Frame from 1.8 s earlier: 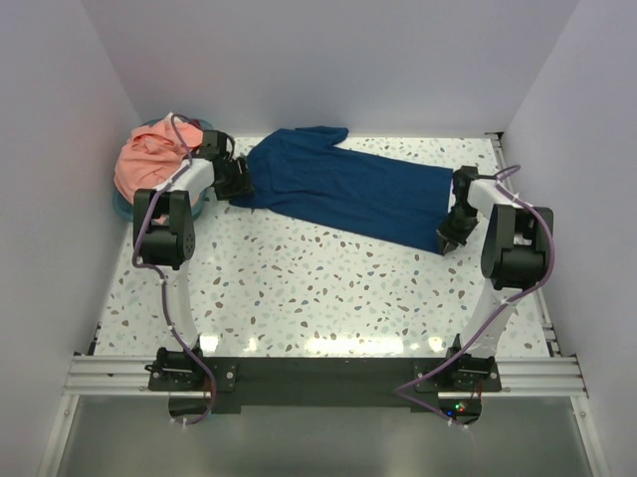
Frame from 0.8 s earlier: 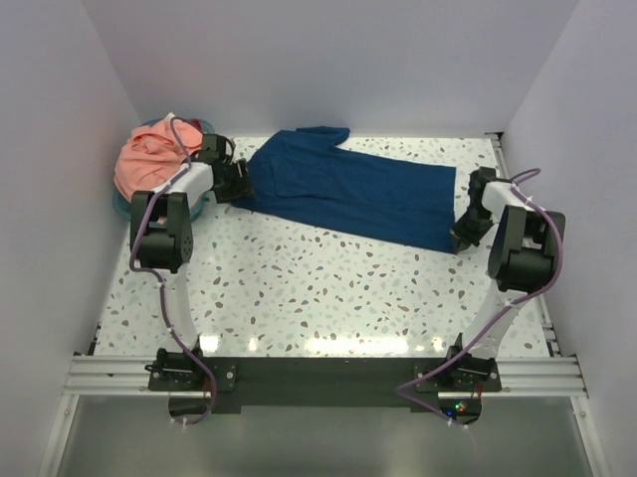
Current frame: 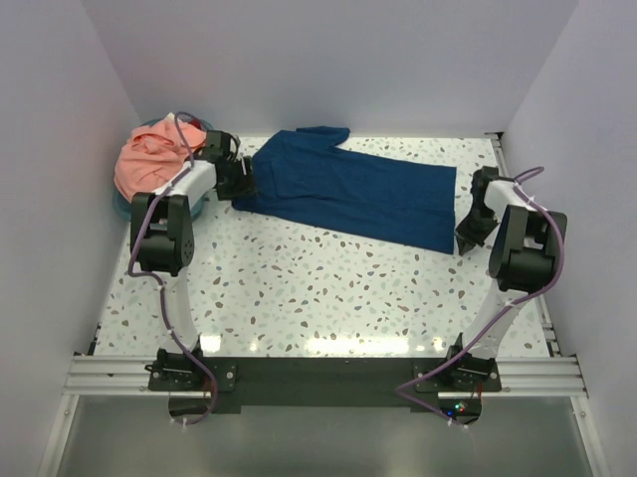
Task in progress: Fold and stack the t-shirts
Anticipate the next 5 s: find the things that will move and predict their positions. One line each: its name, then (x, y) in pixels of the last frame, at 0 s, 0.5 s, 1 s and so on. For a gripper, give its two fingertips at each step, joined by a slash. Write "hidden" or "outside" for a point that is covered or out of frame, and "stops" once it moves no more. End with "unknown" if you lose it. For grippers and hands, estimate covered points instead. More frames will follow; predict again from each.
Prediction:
robot's left gripper: (238, 199)/(258, 193) (254, 187)/(273, 182) (256, 204)/(274, 200) (261, 198)/(280, 194) (275, 196)/(288, 195) (277, 199)/(285, 198) (286, 196)/(286, 196) (304, 180)/(304, 180) (323, 173)/(323, 173) (318, 165)/(330, 160) (264, 173)/(283, 167)
robot's right gripper: (462, 253)/(462, 253) (439, 210)/(450, 215) (419, 229)/(429, 234) (419, 233)/(430, 238) (419, 221)/(430, 227) (418, 222)/(429, 227) (418, 222)/(429, 227) (417, 222)/(429, 227) (417, 221)/(428, 227) (416, 220)/(427, 226) (415, 212)/(427, 218)

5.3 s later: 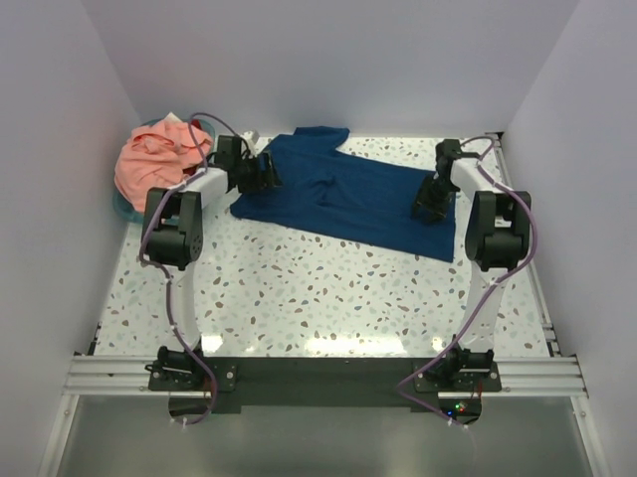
navy blue t-shirt: (344, 195) (340, 214) (339, 226) (339, 227) (339, 231) (338, 238) stops
robot's left gripper: (261, 189)/(281, 184) (252, 216)/(274, 210) (251, 222)/(275, 217) (272, 188)/(293, 182) (268, 202)/(289, 198) (261, 217)/(283, 213) (268, 164)/(291, 160) (273, 156)/(294, 153) (274, 155)/(294, 154) (277, 154)/(292, 154) (288, 155)/(295, 156)
robot's right gripper: (413, 217)/(425, 223) (417, 240)/(430, 246) (420, 240)/(434, 246) (416, 226)/(429, 232) (416, 231)/(429, 238) (417, 242)/(431, 248) (441, 209)/(452, 215) (441, 203)/(451, 208) (443, 199)/(449, 202) stops

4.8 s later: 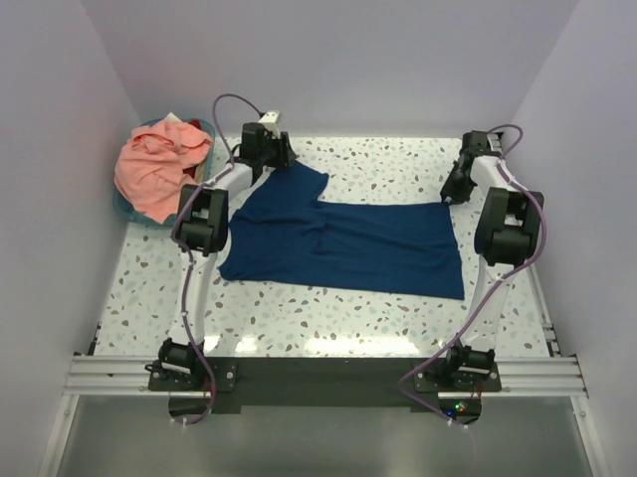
navy blue t-shirt: (338, 238) (338, 238) (337, 233) (337, 224) (340, 224) (343, 229) (343, 234) (344, 238) stops
robot's left gripper: (285, 154)/(296, 155) (293, 157)/(293, 157) (297, 135)/(297, 135) (295, 122)/(295, 122) (291, 145)/(291, 145) (281, 169)/(281, 169) (263, 186)/(263, 186) (255, 198)/(255, 198) (254, 212)/(254, 212) (254, 223)/(254, 223) (260, 239)/(269, 241)
robot's right gripper: (444, 200)/(448, 203) (446, 202)/(446, 202) (445, 200)/(445, 200) (445, 183)/(445, 183) (443, 186)/(443, 186) (447, 192)/(447, 192) (454, 206)/(454, 206) (457, 215)/(457, 215) (459, 221)/(459, 221) (459, 228)/(459, 228) (458, 228)/(465, 232)

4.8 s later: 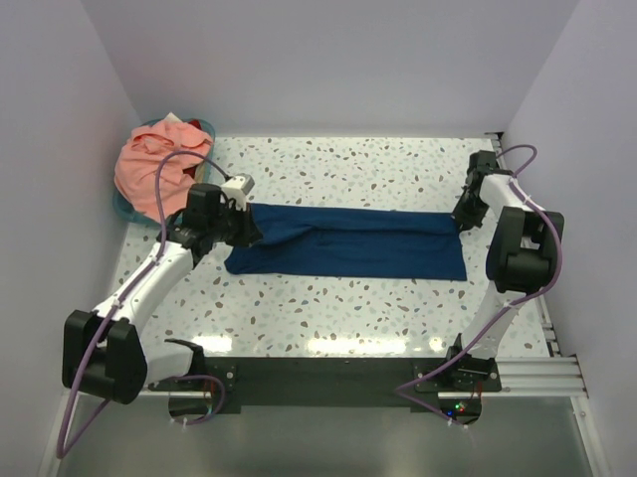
robot's left gripper: (261, 236)/(263, 236) (252, 231)/(267, 232) (249, 189)/(261, 186) (256, 194)/(268, 189) (257, 200)/(268, 196) (257, 203)/(269, 199) (258, 205)/(270, 201) (259, 209)/(270, 205) stops
robot's right gripper: (460, 230)/(460, 230) (449, 209)/(466, 215) (323, 181)/(337, 181) (281, 204)/(291, 203) (268, 224)/(276, 222) (269, 230)/(277, 227) (278, 228)/(278, 228) (281, 226)/(281, 226) (287, 231)/(288, 231) (276, 225)/(282, 222) (278, 229)/(284, 225)

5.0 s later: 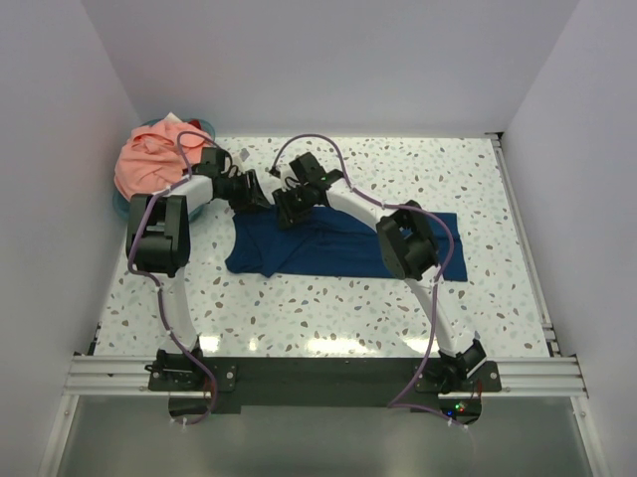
robot's left gripper: (260, 210)/(271, 206) (260, 210)/(271, 206) (260, 210)/(271, 206) (260, 210)/(271, 206) (260, 210)/(271, 206) (260, 209)/(271, 205) (262, 204)/(275, 200) (275, 198)/(289, 196) (282, 219)/(294, 216) (293, 190)/(305, 186) (295, 180)/(308, 177)
robot's right gripper: (278, 228)/(284, 225) (283, 225)/(283, 225) (286, 229)/(286, 229) (295, 237)/(295, 237) (307, 242)/(307, 242) (316, 246)/(321, 242) (330, 226)/(342, 221) (376, 207)/(390, 207) (383, 222)/(397, 222) (387, 234)/(401, 235) (389, 238)/(404, 239)

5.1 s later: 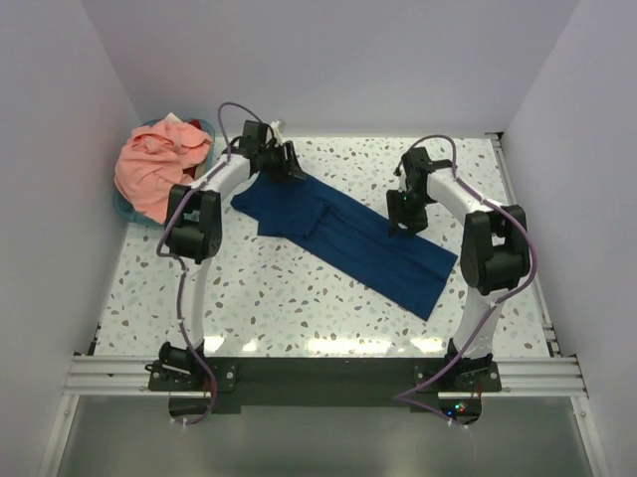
navy blue t-shirt: (347, 238) (347, 236) (345, 232) (333, 234) (321, 235) (321, 241) stops
robot's left gripper: (293, 179)/(305, 176) (290, 203)/(302, 197) (298, 192)/(309, 187) (311, 174)/(320, 170) (318, 171)/(326, 168) (299, 179)/(311, 175) (278, 248)/(294, 246) (268, 310)/(284, 306) (267, 321)/(283, 318) (274, 331)/(289, 328) (288, 337)/(300, 335)
robot's right gripper: (390, 235)/(406, 236) (395, 250)/(406, 250) (383, 260)/(391, 261) (341, 276)/(350, 277) (319, 277)/(331, 277) (338, 263)/(353, 262) (369, 309)/(384, 310) (368, 318)/(380, 319) (362, 318)/(374, 319) (365, 329)/(370, 329) (365, 331)/(367, 331)

